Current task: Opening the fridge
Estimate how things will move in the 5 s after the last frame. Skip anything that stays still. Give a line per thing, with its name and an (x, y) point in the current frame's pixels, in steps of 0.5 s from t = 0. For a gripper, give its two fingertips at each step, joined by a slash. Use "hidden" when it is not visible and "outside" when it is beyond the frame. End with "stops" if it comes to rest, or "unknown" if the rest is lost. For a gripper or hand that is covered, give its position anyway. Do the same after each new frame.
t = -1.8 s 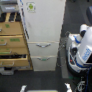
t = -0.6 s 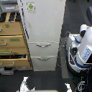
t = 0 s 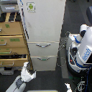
robot's right gripper: (30, 63)/(35, 70) (29, 56)/(35, 62) (28, 49)/(35, 55) (28, 36)/(35, 39) (26, 27)/(33, 30) (23, 27)/(30, 29) (20, 28)/(27, 31) (22, 29)/(28, 30) (24, 27)/(29, 28) (24, 27)/(28, 28) (24, 28)/(27, 28)

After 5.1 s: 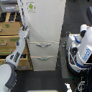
white fridge door: (43, 20) (43, 20) (42, 22) (43, 27) (46, 31) (52, 35) (60, 37) (67, 37) (71, 37) (77, 35) (80, 28)
robot's right gripper: (24, 28)/(27, 28) (24, 29)/(26, 29) (25, 35)/(26, 36) (19, 54)/(19, 54) (3, 73)/(4, 78) outside/(3, 70) (14, 51)/(19, 56) (27, 44)/(32, 50) (45, 37)/(49, 43) (65, 33)/(68, 42) outside

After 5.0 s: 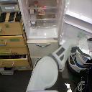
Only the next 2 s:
robot's right gripper: outside outside (69, 61)/(71, 74) (49, 60)/(52, 70) (19, 64)/(26, 69)

